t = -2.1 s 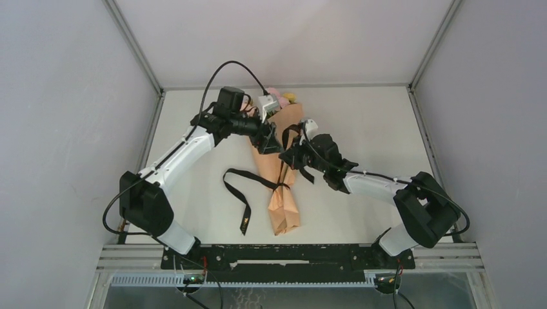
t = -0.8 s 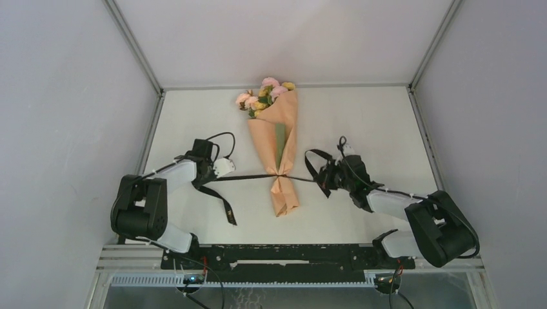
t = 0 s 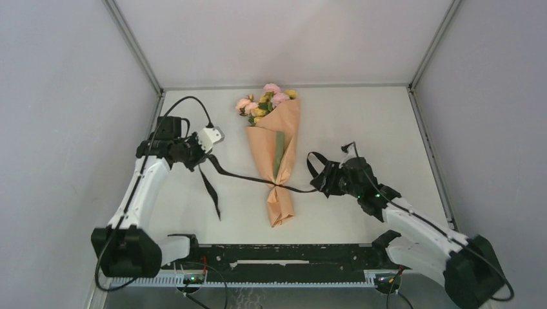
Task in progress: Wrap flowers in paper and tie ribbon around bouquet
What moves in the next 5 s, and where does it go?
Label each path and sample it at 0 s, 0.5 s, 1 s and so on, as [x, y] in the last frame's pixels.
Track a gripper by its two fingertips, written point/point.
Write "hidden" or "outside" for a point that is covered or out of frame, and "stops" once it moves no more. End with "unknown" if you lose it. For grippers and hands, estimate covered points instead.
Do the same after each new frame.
black ribbon: [264, 181] [268, 183] [270, 183] [272, 184] [274, 186] [277, 188] [277, 188] [278, 188] [283, 189] [284, 189] [280, 178]
robot's left gripper: [205, 160]/[205, 160] [230, 176]/[230, 176] [230, 175]/[230, 175] [214, 183]/[223, 196] [242, 179]/[256, 193] [258, 174]/[271, 186] [268, 177]/[272, 182] [272, 176]/[272, 176] [271, 179]/[271, 179] stops
robot's right gripper: [312, 182]/[323, 183] [279, 182]/[289, 169] [250, 183]/[252, 176] [256, 172]/[256, 172] [259, 171]/[259, 171] [263, 170]/[263, 170] [263, 169]/[263, 169] [272, 168]/[278, 167] [314, 169]/[325, 169] [308, 170]/[315, 169] [307, 140]/[307, 140]

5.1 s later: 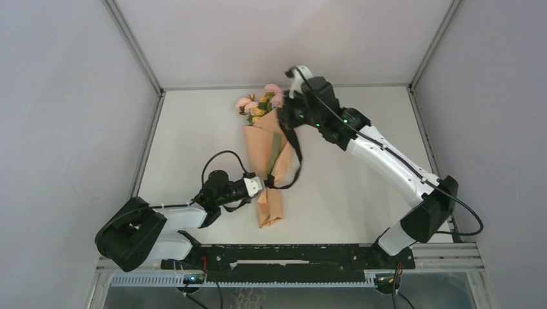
black ribbon: [279, 175] [250, 175] [248, 178] [246, 179] [246, 181] [245, 183] [245, 183] [249, 187] [262, 193] [272, 196] [269, 201]
robot's left gripper: [272, 183]/[272, 183] [272, 186]/[272, 186] [272, 187]/[272, 187] [271, 188]/[271, 188] [267, 177]/[270, 192] [217, 155]/[223, 174] [213, 167]/[215, 171] [228, 187]/[228, 187] [278, 227]/[278, 227] [315, 221]/[313, 226] [296, 196]/[287, 223]
robot's right gripper: [278, 117]/[278, 117] [220, 151]/[228, 146] [275, 167]/[286, 161] [266, 186]/[274, 182] [272, 182]/[272, 182] [275, 179]/[275, 179] [278, 178]/[278, 178] [276, 172]/[276, 172] stops

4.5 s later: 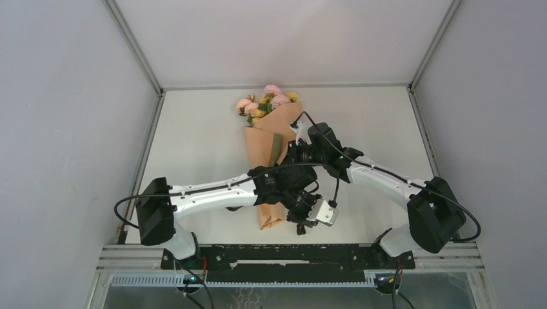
robot's left gripper: [315, 221]/[312, 227] [295, 194]/[286, 221] [245, 159]/[259, 179] [227, 157]/[242, 164] [232, 162]/[241, 175] [262, 194]/[261, 200] [265, 185]/[265, 192] [266, 185]/[264, 195] [265, 190]/[265, 190] stops
robot's right gripper: [278, 170]/[278, 170] [276, 171]/[276, 171] [264, 173]/[264, 173] [236, 185]/[244, 179] [248, 190]/[260, 177] [268, 169]/[270, 167] [270, 175]/[271, 174] [269, 183]/[270, 182] [271, 187]/[273, 185] stops

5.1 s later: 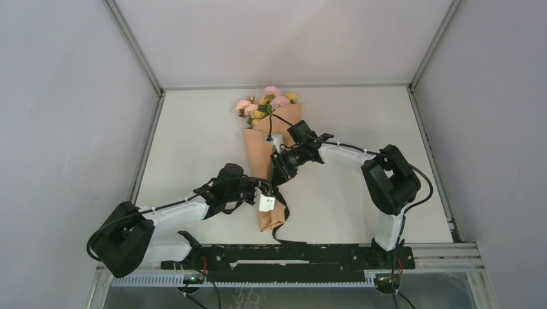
robot's left gripper: [265, 186]/[265, 186] [265, 186]/[265, 186] [265, 186]/[265, 186] [265, 186]/[265, 186] [265, 185]/[265, 185] [264, 184]/[264, 184] [265, 183]/[265, 185] [253, 178]/[251, 197] [246, 188]/[245, 208] [251, 195]/[251, 198] [241, 188]/[241, 188]
robot's right gripper: [271, 186]/[272, 184] [276, 172]/[279, 171] [275, 182]/[275, 182] [268, 187]/[270, 186] [265, 187]/[269, 185] [264, 187]/[267, 185] [268, 185]/[268, 185] [269, 182]/[269, 182] [270, 181]/[270, 181] [270, 180]/[270, 180] [279, 177]/[279, 177]

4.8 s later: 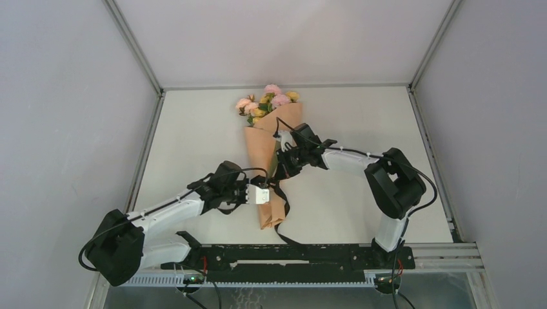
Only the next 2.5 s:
black ribbon: [270, 196] [268, 191] [263, 188] stops
robot's left gripper: [245, 191]/[245, 191] [238, 183]/[238, 183] [225, 178]/[225, 178] [222, 181]/[222, 181] [229, 187]/[223, 207] [180, 161]/[205, 166]
robot's right gripper: [276, 178]/[276, 178] [287, 178]/[287, 178] [303, 195]/[303, 195] [304, 194]/[304, 194] [303, 182]/[319, 183] [348, 153]/[371, 157]

